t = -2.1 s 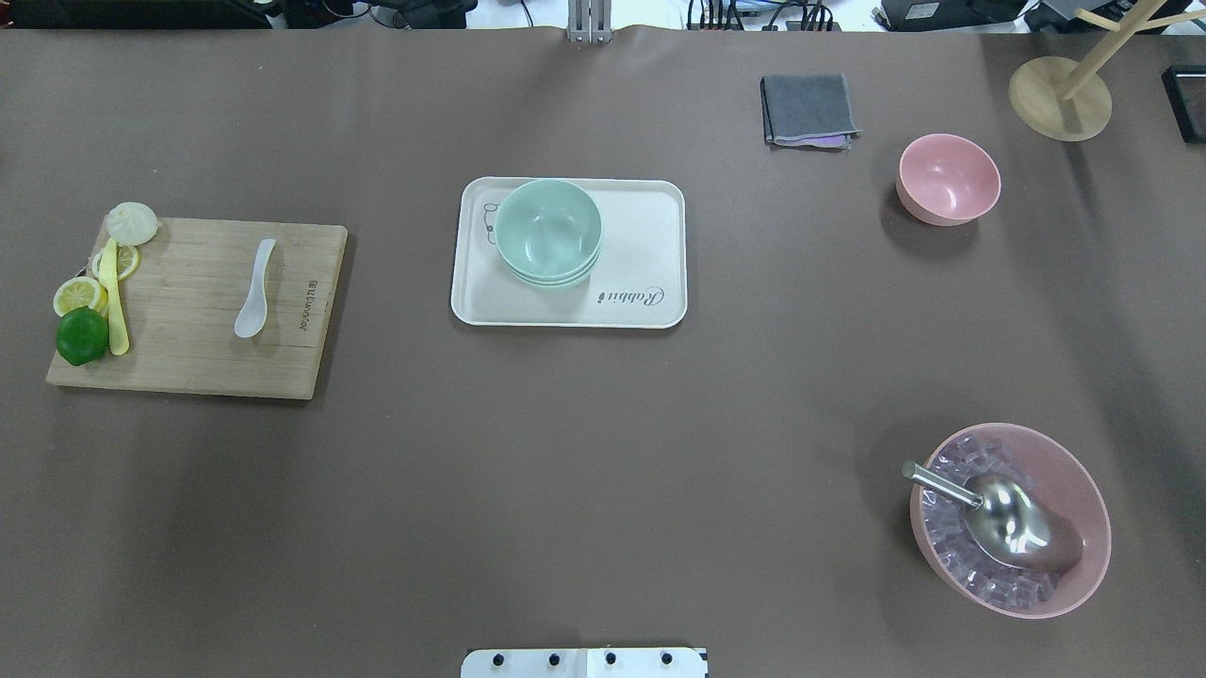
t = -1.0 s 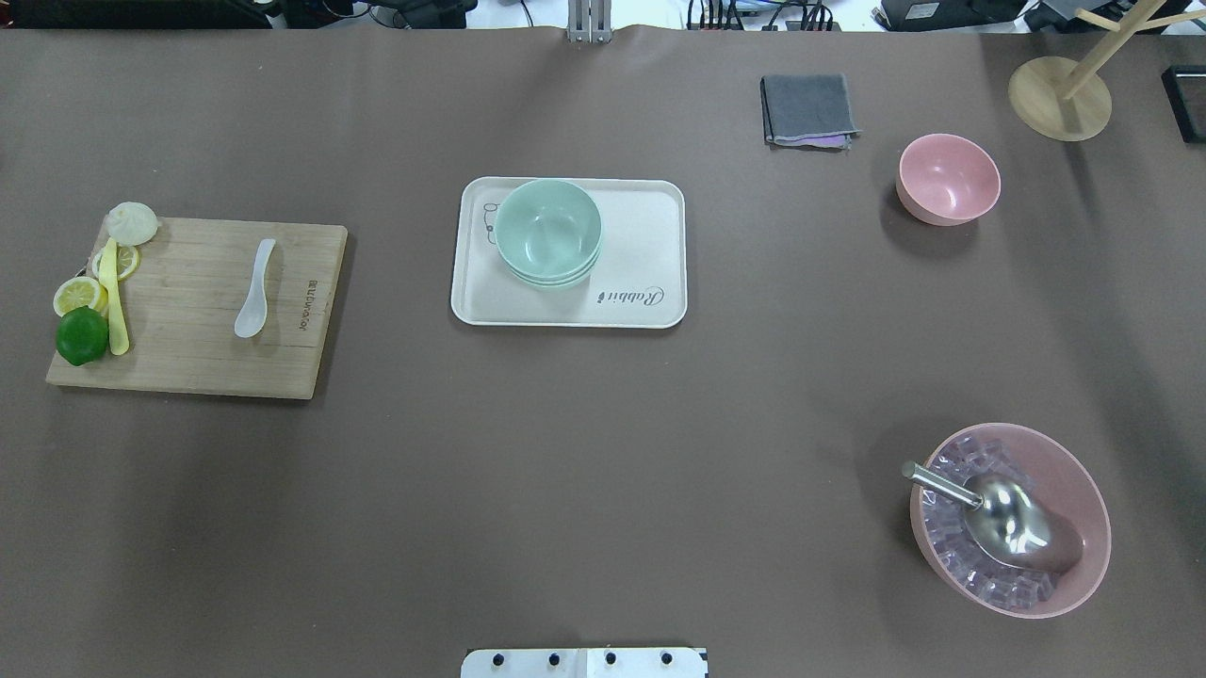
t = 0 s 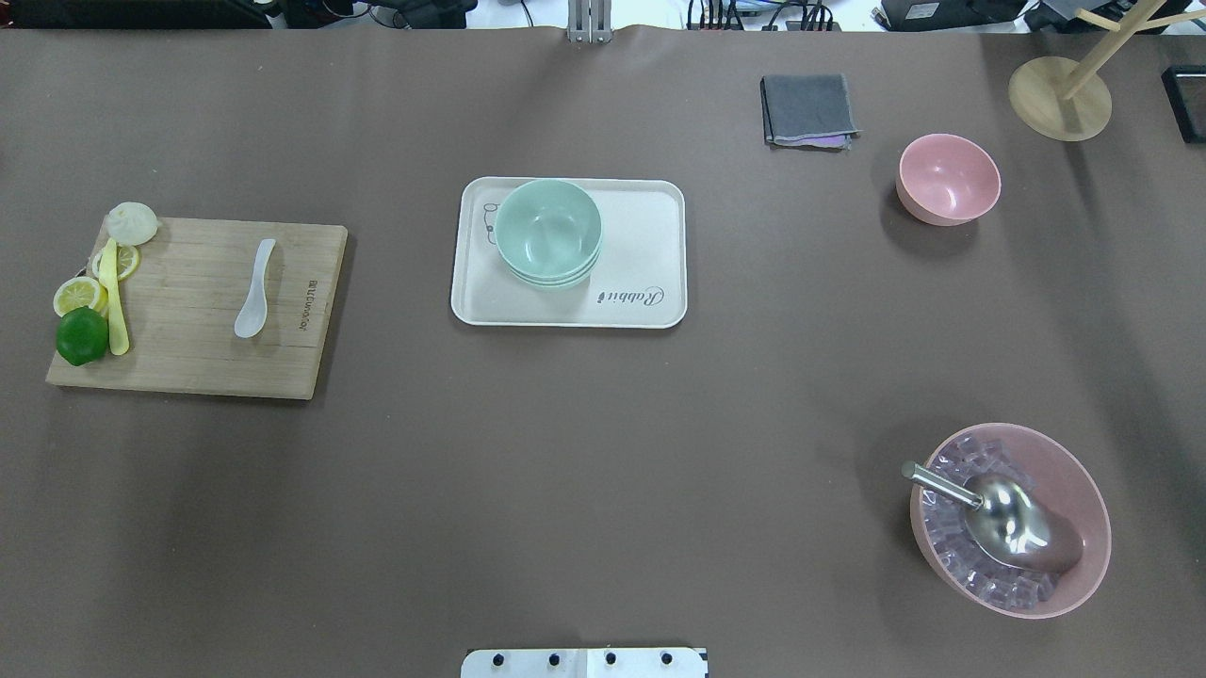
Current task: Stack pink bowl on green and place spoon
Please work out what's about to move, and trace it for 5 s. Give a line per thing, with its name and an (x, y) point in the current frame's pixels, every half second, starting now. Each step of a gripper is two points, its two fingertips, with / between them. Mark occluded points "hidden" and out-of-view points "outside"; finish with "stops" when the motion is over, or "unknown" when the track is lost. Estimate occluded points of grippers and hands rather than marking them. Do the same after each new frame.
small pink bowl: (948, 179) (948, 179) (948, 179) (948, 179) (948, 179) (948, 179) (948, 179) (948, 179) (946, 178) (930, 154) (917, 90)
robot's left gripper: outside outside outside outside outside outside outside outside outside outside (34, 170)/(103, 160)
robot's right gripper: outside outside outside outside outside (1081, 111)/(1151, 117) (1000, 154)/(1063, 160) (979, 182)/(1036, 185) (989, 193)/(1003, 193) (973, 163)/(976, 164) (960, 102)/(963, 103)

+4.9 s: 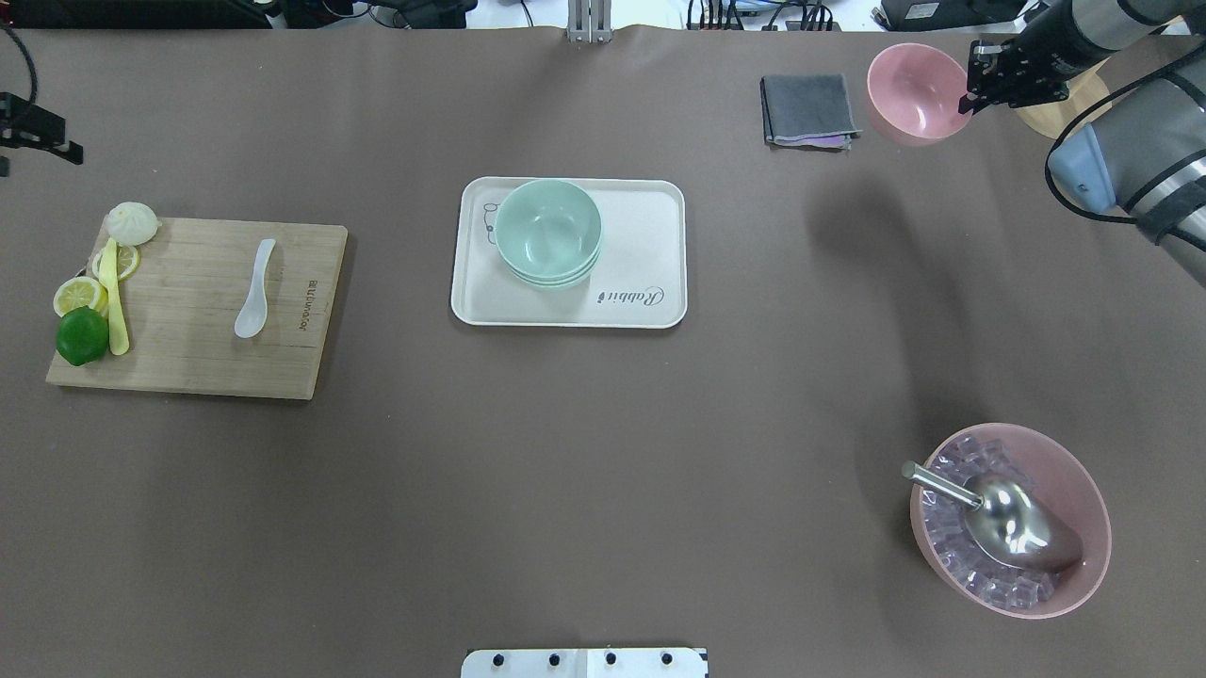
small pink bowl: (920, 94) (903, 64) (875, 38) (845, 39) (825, 46) (806, 52) (793, 57) (792, 58) (785, 51) (738, 38) (608, 90)
white soup spoon: (254, 294) (254, 294) (254, 294) (254, 294) (254, 294) (254, 294) (254, 294) (251, 294) (240, 275) (199, 224) (196, 211)
robot's left gripper: (10, 168)/(79, 157) (147, 192)/(220, 184) (222, 254)/(293, 249) (237, 260)/(302, 260) (232, 266)/(290, 269) (230, 272)/(281, 275) (235, 275)/(275, 277) (249, 274)/(270, 276) (251, 263)/(263, 263) (206, 207)/(218, 205) (202, 193)/(214, 191)
robot's right gripper: (964, 109)/(966, 110) (942, 73)/(944, 75) (920, 55)/(923, 57) (883, 59)/(886, 61) (855, 70)/(858, 72) (840, 80)/(843, 82) (837, 82)/(840, 84) (837, 83)/(840, 84) (833, 76)/(836, 78) (788, 58)/(791, 60) (663, 108)/(666, 110)

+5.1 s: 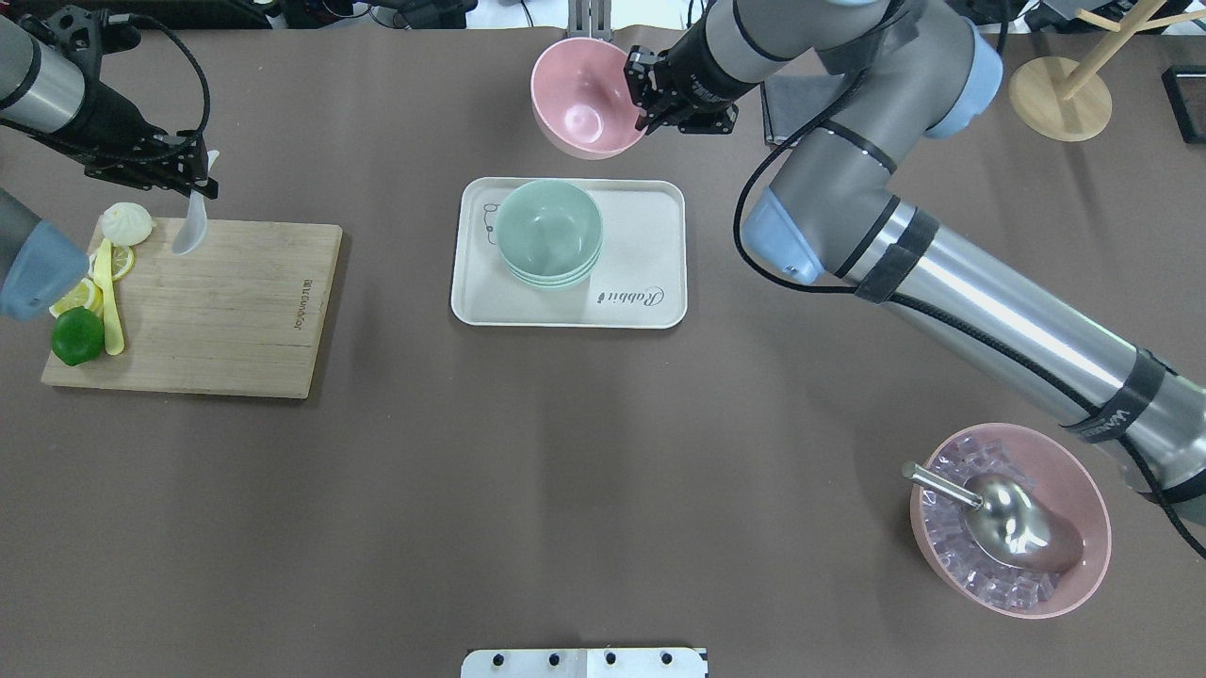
small pink bowl: (588, 98) (556, 151) (548, 179) (546, 188) (543, 196) (541, 205) (543, 211) (545, 218) stops
white soup spoon: (196, 209) (196, 207) (196, 207) (196, 208) (196, 208) (196, 209) (265, 197) (340, 185) (417, 175) (516, 195) (530, 199)
robot's left gripper: (202, 192)/(214, 191) (203, 191)/(216, 189) (204, 191)/(216, 189) (203, 192)/(215, 190) (203, 192)/(215, 191) (203, 193)/(215, 191) (203, 193)/(215, 191) (264, 163)/(276, 160) (419, 155)/(432, 152) (515, 167)/(527, 166) (536, 171)/(547, 169)
robot's right gripper: (648, 121)/(651, 123) (610, 178)/(613, 180) (601, 202)/(604, 203) (595, 217)/(598, 218) (594, 221)/(597, 223) (592, 223)/(595, 225) (578, 211)/(611, 225) (599, 146)/(666, 171) (718, 107)/(783, 127) (825, 98)/(886, 114) (847, 93)/(908, 110)

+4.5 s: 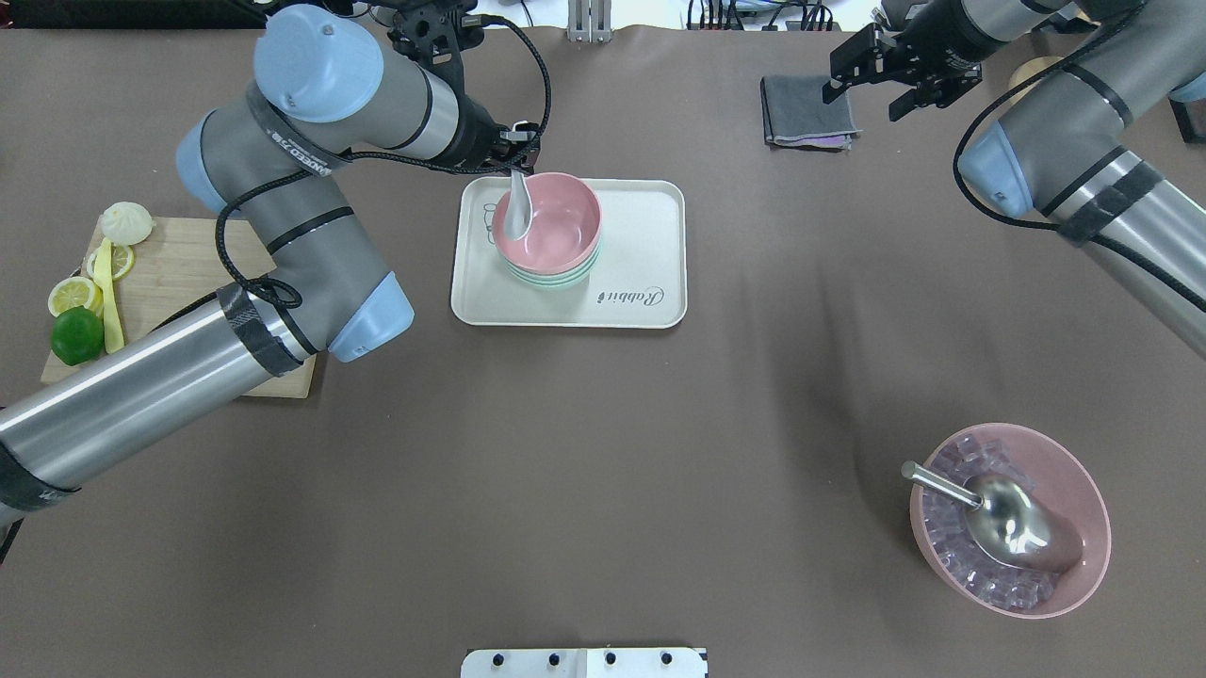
white soup spoon: (518, 196) (530, 199) (539, 205) stops
robot's left gripper: (516, 168)/(528, 166) (536, 171)/(548, 169) (522, 169)/(563, 164) (439, 184)/(504, 176) (201, 148)/(274, 154) outside/(34, 140) outside outside outside stops
robot's right gripper: (825, 98)/(887, 114) (847, 93)/(908, 110) (867, 94)/(928, 111) (941, 82)/(1007, 90) (1103, 80)/(1181, 66) outside outside outside outside stops

